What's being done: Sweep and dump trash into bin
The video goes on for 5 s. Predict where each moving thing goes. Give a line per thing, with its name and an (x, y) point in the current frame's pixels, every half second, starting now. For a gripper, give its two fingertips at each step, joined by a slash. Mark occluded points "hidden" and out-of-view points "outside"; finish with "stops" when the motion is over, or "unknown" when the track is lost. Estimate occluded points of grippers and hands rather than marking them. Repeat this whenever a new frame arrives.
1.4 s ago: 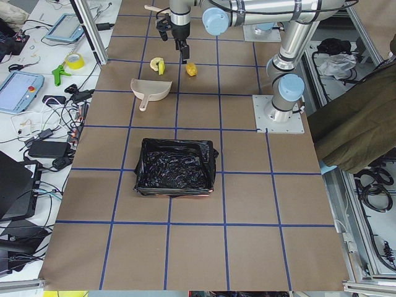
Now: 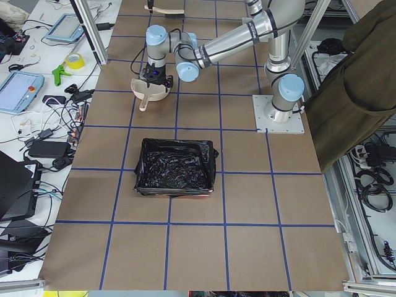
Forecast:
beige hand brush: (167, 12) (167, 12) (167, 12) (166, 11) (166, 11) (163, 11) (160, 22) (157, 33) (155, 42) (153, 48) (151, 54)
robot's left gripper: (166, 92)/(150, 87) (153, 97)/(137, 92) (150, 102)/(134, 98) (151, 104)/(136, 101) (145, 102)/(140, 101) (145, 105)/(139, 103) (146, 100)/(141, 99) stops
robot's right gripper: (151, 13)/(152, 7) (152, 15)/(153, 10) (152, 14)/(152, 9) (152, 12)/(151, 9) (150, 12)/(150, 10) (147, 10)/(148, 8) (145, 17)/(146, 16) (142, 30)/(144, 28) (141, 39)/(143, 37) (137, 44)/(139, 43) (135, 53)/(137, 51)

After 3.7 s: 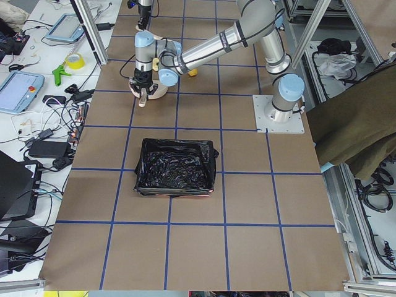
beige dustpan: (148, 89) (148, 89) (148, 89) (149, 89) (149, 89) (149, 89) (150, 89) (150, 89) (157, 89) (164, 88) (173, 87)
beige hand brush: (156, 38) (154, 45) (152, 51) (151, 57) (150, 64) (151, 69) (152, 73) (156, 56) (169, 46) (184, 37) (192, 40)
curved bread piece: (156, 63) (156, 63) (156, 63) (156, 65) (155, 72) hidden hidden hidden hidden hidden (171, 83)
yellow sponge piece: hidden hidden hidden hidden (158, 82) (159, 84) (160, 87) (160, 87) (166, 86) (172, 86) (180, 85)
robot's left gripper: (147, 100)/(141, 99) (148, 101)/(142, 100) (148, 101)/(142, 100) (148, 100)/(142, 100) (148, 101)/(142, 100) (148, 101)/(142, 100) (148, 100)/(142, 99) (149, 101)/(143, 100) (150, 99)/(144, 98) (160, 99)/(155, 98) (174, 97)/(168, 96)
robot's right gripper: (142, 35)/(144, 33) (140, 41)/(142, 39) (135, 48)/(137, 46) (136, 56)/(138, 54) (135, 62)/(137, 60) (135, 66)/(137, 64) (137, 69)/(139, 67) (140, 57)/(141, 55) (149, 36)/(152, 34) (167, 32)/(169, 29) (177, 36)/(180, 34)

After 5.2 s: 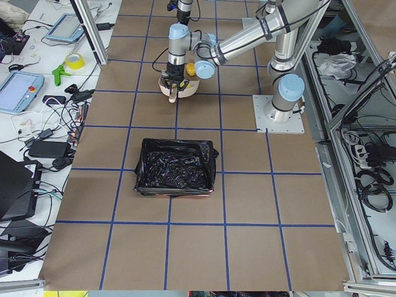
beige dustpan: (178, 87) (180, 88) (183, 89) (183, 89) (183, 89) (183, 89) (183, 89) (182, 89) (182, 88) (179, 81) (175, 74)
beige hand brush: (196, 42) (192, 47) (188, 52) (185, 57) (181, 62) (177, 67) (173, 71) (176, 65) (179, 58) (175, 36) (171, 14)
curved bread piece: (171, 83) (174, 84) (177, 85) (177, 85) (177, 85) (176, 85) (175, 85) (174, 85) (173, 85) (169, 76) (164, 68)
yellow sponge piece: (184, 85) (187, 86) (189, 87) (189, 87) (189, 87) (189, 88) (189, 88) (188, 88) (188, 87) (185, 80) (182, 73)
orange-yellow toy potato: (191, 69) (191, 69) (191, 69) (191, 72) (191, 76) (186, 81) (182, 87) (182, 87) (181, 87) hidden hidden
robot's left gripper: (177, 97)/(171, 96) (182, 99)/(177, 98) (184, 101)/(178, 100) (184, 101)/(179, 101) (184, 101)/(178, 100) (184, 101)/(178, 100) (183, 101)/(178, 100) (183, 101)/(178, 100) (183, 100)/(177, 99) (181, 95)/(175, 95) (179, 90)/(173, 90)
robot's right gripper: (178, 38)/(181, 36) (178, 43)/(180, 41) (175, 47)/(177, 45) (172, 52)/(174, 50) (165, 56)/(167, 54) (158, 62)/(160, 59) (156, 65)/(158, 63) (158, 61)/(160, 59) (161, 52)/(163, 50) (157, 32)/(159, 29) (153, 11)/(154, 9)

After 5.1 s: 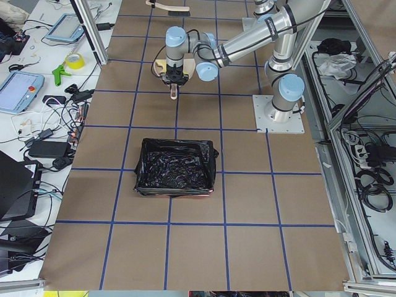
beige dustpan: (174, 72) (173, 87) (172, 101) (177, 125) (182, 152) (180, 172) (177, 173) (175, 173) (171, 175) (166, 176) (165, 158)
beige hand brush: (170, 9) (167, 9) (164, 9) (162, 10) (163, 11) stops
curved bread piece: (163, 66) (160, 78) (158, 90) hidden hidden hidden hidden hidden (156, 167) stops
yellow sponge piece: (181, 72) (182, 87) (182, 102) (187, 127) (191, 154) (189, 173) hidden hidden hidden hidden hidden
orange-yellow toy potato: hidden hidden hidden hidden (185, 145) (184, 164) (180, 162) (176, 161) stops
robot's left gripper: (177, 89)/(171, 89) (168, 90)/(161, 90) (164, 112)/(157, 111) (173, 147)/(166, 145) (172, 175)/(164, 172) (169, 190)/(161, 187) (167, 192)/(159, 189) (160, 186)/(152, 183) (158, 185)/(150, 182) (146, 178)/(139, 174) (133, 158)/(126, 154)
robot's right gripper: (153, 8)/(154, 6) (147, 7)/(148, 5) (145, 7)/(145, 5) (146, 9)/(147, 7) (147, 10)/(147, 8) (147, 11)/(148, 9) (148, 12)/(148, 10) (148, 12)/(149, 8) (149, 8)/(150, 3) outside outside

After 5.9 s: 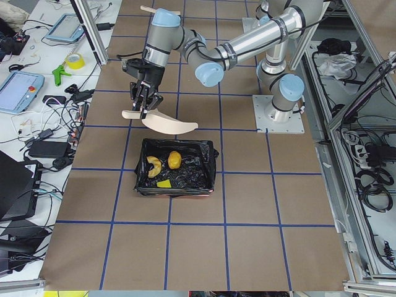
beige dustpan: (163, 123) (159, 112) (155, 101) (152, 91) (152, 91) stops
robot's left gripper: (142, 119)/(136, 115) (147, 104)/(141, 101) (148, 101)/(142, 99) (149, 102)/(142, 101) (148, 104)/(143, 103) (150, 105)/(144, 104) (149, 106)/(143, 105) (148, 107)/(143, 106) (149, 108)/(143, 107) (150, 107)/(142, 106) (151, 101)/(136, 97)

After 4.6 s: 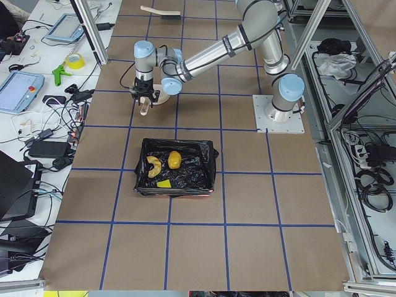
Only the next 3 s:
robot's left gripper: (151, 107)/(141, 105) (150, 100)/(136, 95) (147, 87)/(136, 76) (158, 80)/(151, 69) (169, 67)/(163, 56) (178, 57)/(178, 45) (181, 55)/(181, 42)

